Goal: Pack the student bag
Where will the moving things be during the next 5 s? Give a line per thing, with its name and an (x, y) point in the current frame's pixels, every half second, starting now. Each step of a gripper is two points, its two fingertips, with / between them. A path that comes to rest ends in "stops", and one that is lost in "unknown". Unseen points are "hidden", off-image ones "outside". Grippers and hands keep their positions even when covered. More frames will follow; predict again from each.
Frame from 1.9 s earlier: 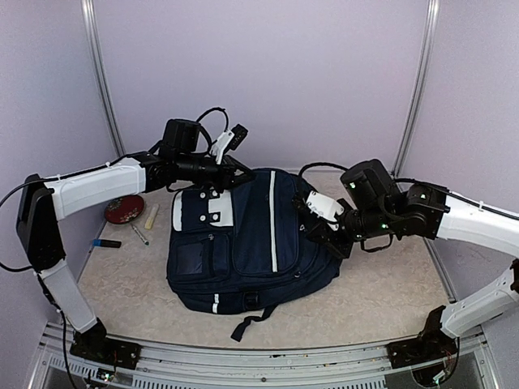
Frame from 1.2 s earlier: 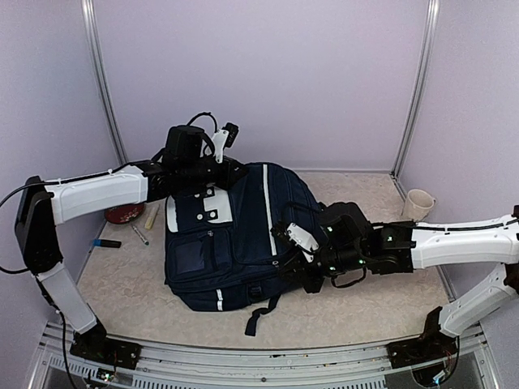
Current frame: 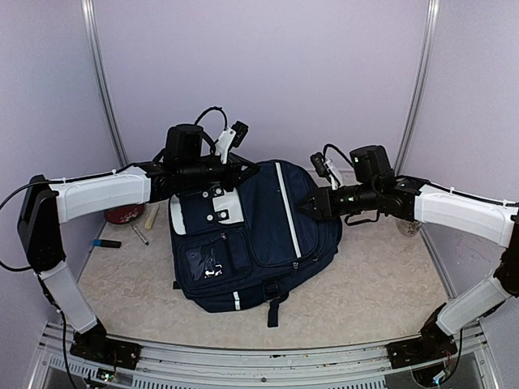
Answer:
black highlighter with blue cap: (106, 243) (106, 243) (106, 243) (106, 243) (107, 243) (108, 243) (124, 229) (185, 204) (275, 189) (302, 186) (300, 191)
robot's left gripper: (258, 168)/(259, 168) (244, 143)/(265, 152) (124, 188)/(149, 176) (99, 234)/(118, 216) (96, 250)/(110, 234) (103, 245)/(106, 240) (115, 234)/(119, 229) (183, 151)/(192, 149) (281, 174)/(291, 181) (299, 181)/(309, 189) (298, 185)/(308, 193)
robot's right gripper: (295, 207)/(302, 206) (296, 204)/(296, 204) (302, 205)/(302, 205) (303, 208)/(303, 208) (303, 209)/(304, 208) (305, 207)/(306, 207) (307, 208)/(307, 208) (307, 207)/(318, 205) (308, 154)/(316, 146) (303, 163)/(307, 154) (302, 173)/(304, 163)

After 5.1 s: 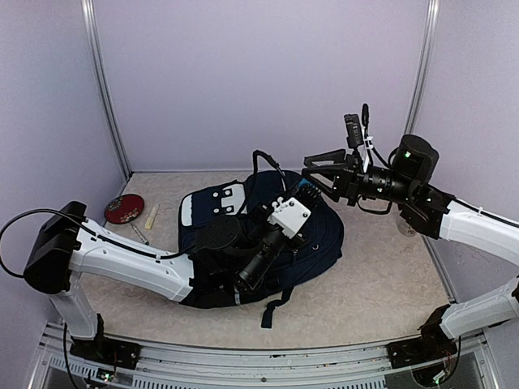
black highlighter with blue cap: (300, 192) (298, 184) (296, 183) (297, 180) (316, 185) (327, 198) (319, 198) hidden hidden hidden hidden
robot's left gripper: (298, 185)/(308, 193) (292, 179)/(302, 186) (291, 178)/(301, 185) (289, 178)/(302, 186) (274, 164)/(309, 189) (240, 179)/(273, 186) (167, 219)/(195, 214) (181, 214)/(205, 208) (137, 214)/(156, 204) (140, 222)/(159, 216) (149, 218)/(152, 217)
robot's right gripper: (302, 174)/(304, 163) (306, 188)/(305, 171) (297, 180)/(298, 172) (296, 176)/(296, 174) (337, 164)/(339, 163) (336, 183)/(337, 184) (313, 194)/(313, 195) (286, 192)/(288, 194) (306, 169)/(326, 168) (316, 175)/(337, 172) (318, 170)/(339, 167)

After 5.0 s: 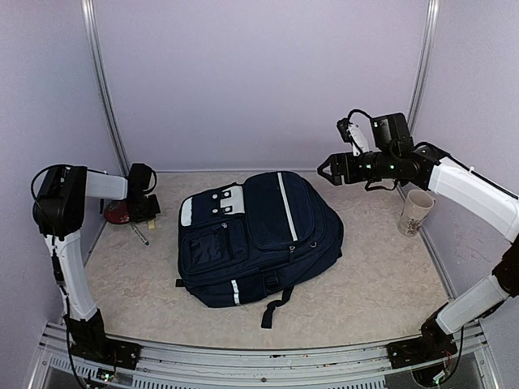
pale yellow highlighter: (152, 216) (203, 190) (273, 157) (288, 161) (336, 180) (316, 193) (308, 193) hidden hidden hidden hidden
robot's left gripper: (149, 217)/(152, 216) (196, 151)/(202, 152) (268, 167)/(276, 172) (262, 162)/(286, 177) (161, 184)/(192, 181) (163, 223)/(191, 218) (165, 217)/(194, 212) (134, 213)/(161, 202) (118, 248)/(139, 233) (131, 237)/(132, 237) (154, 222)/(155, 221)
robot's right gripper: (318, 171)/(339, 168) (313, 156)/(325, 153) (274, 152)/(281, 143) (278, 151)/(278, 150) (341, 170)/(343, 171) (316, 180)/(317, 181) (293, 187)/(294, 188) (291, 180)/(311, 184) (312, 170)/(337, 170) (316, 172)/(342, 172) (315, 163)/(336, 163)

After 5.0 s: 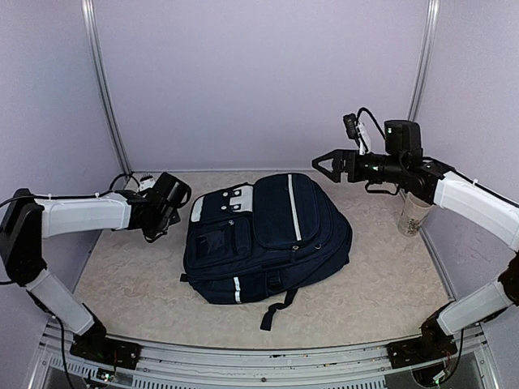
thin white pen: hidden (224, 163) (252, 168) (251, 175) (345, 171) (327, 192) hidden hidden hidden hidden hidden
robot's left gripper: (158, 215)/(160, 214) (234, 173)/(237, 173) (250, 181)/(252, 182) (242, 180)/(261, 187) (174, 179)/(208, 177) (155, 241)/(184, 235) (160, 245)/(188, 239) (160, 236)/(188, 231) (168, 207)/(198, 207) (231, 200)/(252, 220) (268, 223)/(282, 248)
robot's right gripper: (314, 163)/(333, 162) (270, 163)/(275, 154) (252, 156)/(255, 152) (251, 159)/(252, 159) (356, 150)/(357, 151) (338, 173)/(339, 174) (295, 181)/(296, 182) (292, 187)/(298, 192) (305, 181)/(320, 183) (327, 176)/(341, 177) (308, 241)/(319, 238)

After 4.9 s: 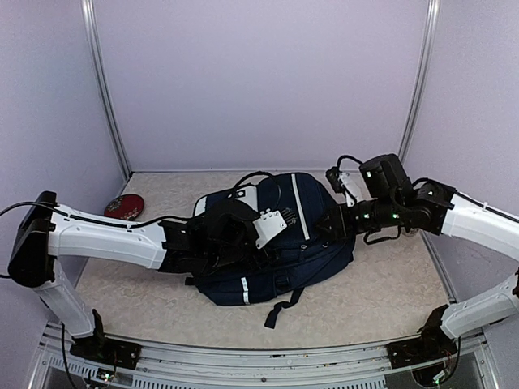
navy backpack: (270, 239) (266, 238) (265, 237) (265, 237) (264, 237) (263, 236) (263, 236) (263, 238) (249, 231) (244, 229) (244, 229)
robot's left gripper: (267, 224)/(282, 249) (277, 231)/(283, 242) (280, 235)/(281, 236) (274, 232)/(274, 233) (275, 234)/(276, 235) (275, 233)/(275, 234) (273, 233)/(274, 234) (262, 236)/(262, 237) (218, 206)/(229, 217) (232, 227)/(240, 252) (256, 225)/(258, 230)
robot's right gripper: (315, 225)/(326, 223) (299, 255)/(313, 254) (300, 247)/(303, 247) (312, 241)/(312, 241) (295, 235)/(302, 234) (291, 236)/(297, 235) (299, 235)/(300, 235) (319, 221)/(320, 221) (287, 222)/(288, 222) (267, 234)/(268, 233) (270, 232)/(271, 232)

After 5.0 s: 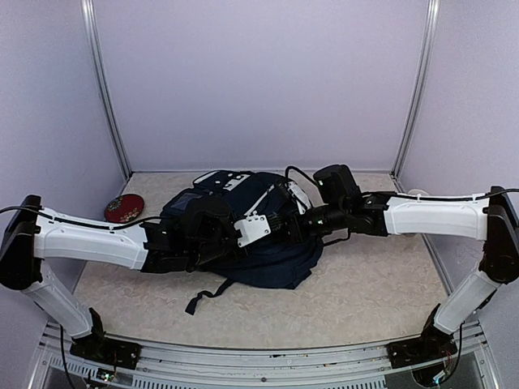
navy backpack: (244, 229) (245, 230) (247, 237) (246, 239) (236, 245) (230, 253) (229, 254) (230, 252) stops
robot's left gripper: (256, 223)/(258, 229) (251, 227)/(252, 229) (236, 238)/(237, 239) (226, 195)/(246, 223) (152, 245)/(168, 243) (140, 201)/(169, 196) (233, 252)/(245, 280) (242, 237)/(251, 263) (234, 221)/(245, 246) (250, 240)/(251, 245) (249, 243)/(250, 245)
robot's right gripper: (270, 232)/(270, 232) (289, 214)/(290, 214) (305, 198)/(306, 198) (301, 214)/(302, 214) (280, 241)/(280, 241) (258, 268)/(259, 267) (259, 262)/(260, 261) (264, 252)/(264, 251) (264, 252)/(264, 251) (266, 249)/(267, 249) (281, 233)/(281, 233)

